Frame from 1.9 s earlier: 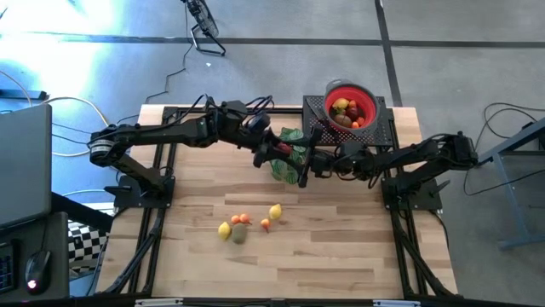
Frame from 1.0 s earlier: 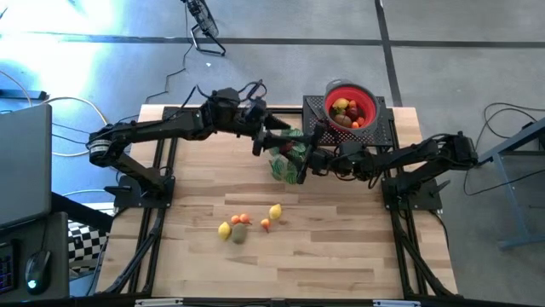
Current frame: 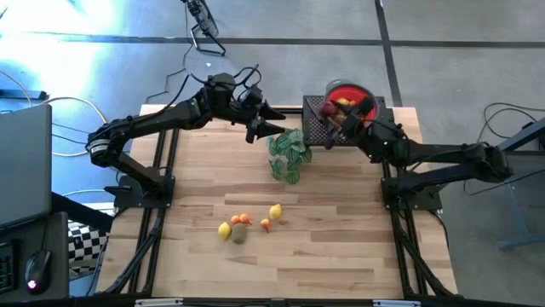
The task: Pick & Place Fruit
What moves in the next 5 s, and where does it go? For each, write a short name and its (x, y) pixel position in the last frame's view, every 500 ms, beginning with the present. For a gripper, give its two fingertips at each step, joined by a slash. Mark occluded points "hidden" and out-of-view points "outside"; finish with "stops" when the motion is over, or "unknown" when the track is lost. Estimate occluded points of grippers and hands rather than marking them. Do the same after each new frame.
dark red apple: (328, 108) (334, 114) (339, 119) (340, 118) (336, 111) stops
robot's left gripper: (285, 117)/(285, 129) (283, 121)/(284, 132) (283, 121)/(284, 132) (282, 122)/(283, 133) (282, 123)/(283, 134) (282, 119)/(283, 131) (283, 128)/(284, 137) (276, 173)/(275, 179) (268, 194)/(267, 199) (260, 174)/(261, 181) (247, 170)/(247, 176)
robot's right gripper: (319, 111)/(328, 101) (332, 102)/(342, 95) (341, 102)/(351, 99) (340, 102)/(355, 98) (331, 104)/(341, 97) (325, 117)/(327, 113) (324, 119)/(326, 116) (321, 121)/(323, 118) (313, 140)/(313, 137) (305, 164)/(304, 160) (295, 170)/(295, 169)

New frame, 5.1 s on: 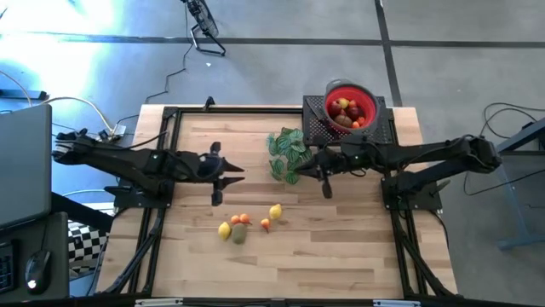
yellow lemon: (275, 211) (275, 211) (275, 211) (275, 211) (275, 211) (275, 211) (275, 211) hidden hidden hidden (290, 176)
robot's left gripper: (244, 169)/(245, 176) (225, 163)/(225, 169) (212, 158)/(212, 164) stops
robot's right gripper: (294, 171)/(294, 171) (278, 178)/(278, 178) (270, 189)/(270, 189) (269, 198)/(269, 197) (270, 209)/(264, 195) (278, 218)/(270, 202) (279, 223)/(270, 208) (277, 221)/(270, 207) (276, 219)/(271, 209) (277, 215)/(272, 205) (287, 185)/(284, 171)

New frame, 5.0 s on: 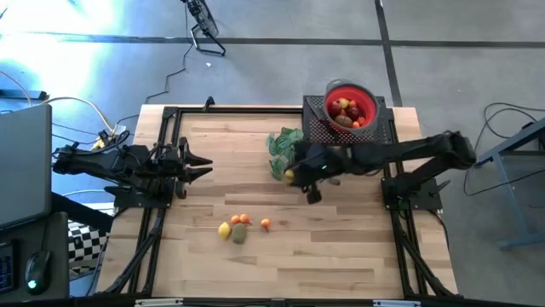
yellow lemon: (290, 176) (319, 121) (333, 99) hidden (339, 99) stops
robot's right gripper: (287, 185)/(284, 171) (313, 129)/(318, 115) (330, 99)/(338, 89) (334, 100)/(343, 92) (336, 102)/(346, 92) (335, 102)/(346, 89) (319, 142)/(317, 128) (304, 166)/(302, 154) (287, 180)/(289, 168) (264, 217)/(267, 205) (262, 228)/(264, 221)

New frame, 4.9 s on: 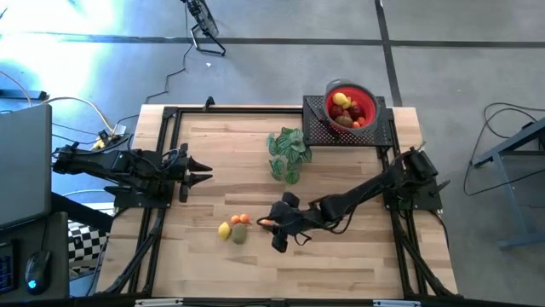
small orange-red fruit: (265, 223) (265, 223) (265, 223) (265, 223) (265, 223) (265, 223) (265, 223) (264, 223) (266, 206) (282, 166) (308, 123)
robot's right gripper: (263, 227)/(265, 220) (260, 227)/(262, 219) (261, 229)/(265, 215) (262, 228)/(266, 215) (263, 229)/(267, 216) (263, 229)/(267, 216) (264, 227)/(266, 218) (263, 228)/(264, 221) (260, 214)/(262, 207) (279, 172)/(282, 164) (304, 127)/(309, 121)

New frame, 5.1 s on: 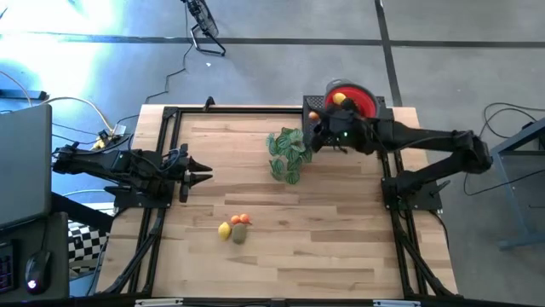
small orange-red fruit: (313, 115) hidden hidden hidden hidden hidden (334, 115) stops
robot's left gripper: (212, 169)/(213, 174) (212, 169)/(213, 174) (212, 169)/(213, 174) (212, 169)/(213, 174) (212, 169)/(213, 174) (212, 169)/(213, 174) (212, 169)/(213, 174) (214, 175)/(215, 180) (222, 185)/(222, 190) (227, 217)/(226, 222) (232, 223)/(232, 228)
robot's right gripper: (309, 120)/(315, 114) (331, 100)/(338, 96) (337, 98)/(345, 95) (337, 98)/(346, 95) (330, 102)/(341, 97) (302, 129)/(305, 125) (284, 160)/(285, 156) (264, 193)/(264, 190) (257, 207)/(257, 204) stops

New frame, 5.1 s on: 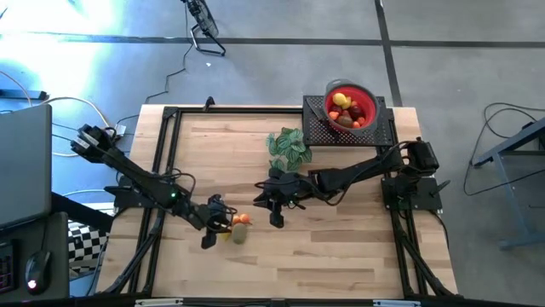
yellow lemon: (224, 230) (224, 230) hidden hidden hidden hidden hidden hidden hidden (181, 213) hidden
brown kiwi: (239, 233) (239, 233) (239, 233) (239, 233) (247, 237) (251, 238) (255, 237) (258, 233) (261, 229) stops
robot's left gripper: (232, 225)/(232, 230) (230, 232)/(229, 237) (231, 230)/(230, 235) (232, 227)/(232, 232) (236, 231)/(236, 236) (238, 237)/(238, 243) (245, 242)/(245, 247) (248, 238)/(247, 244) (248, 238)/(248, 243) (243, 218)/(242, 224) (236, 205)/(236, 211)
robot's right gripper: (254, 205)/(254, 202) (254, 205)/(254, 202) (255, 205)/(255, 202) (255, 205)/(255, 202) (255, 205)/(255, 202) (260, 215)/(260, 212) (267, 224)/(267, 221) (269, 221)/(270, 219) (265, 224)/(266, 208) (260, 236)/(259, 218) (259, 237)/(258, 221)

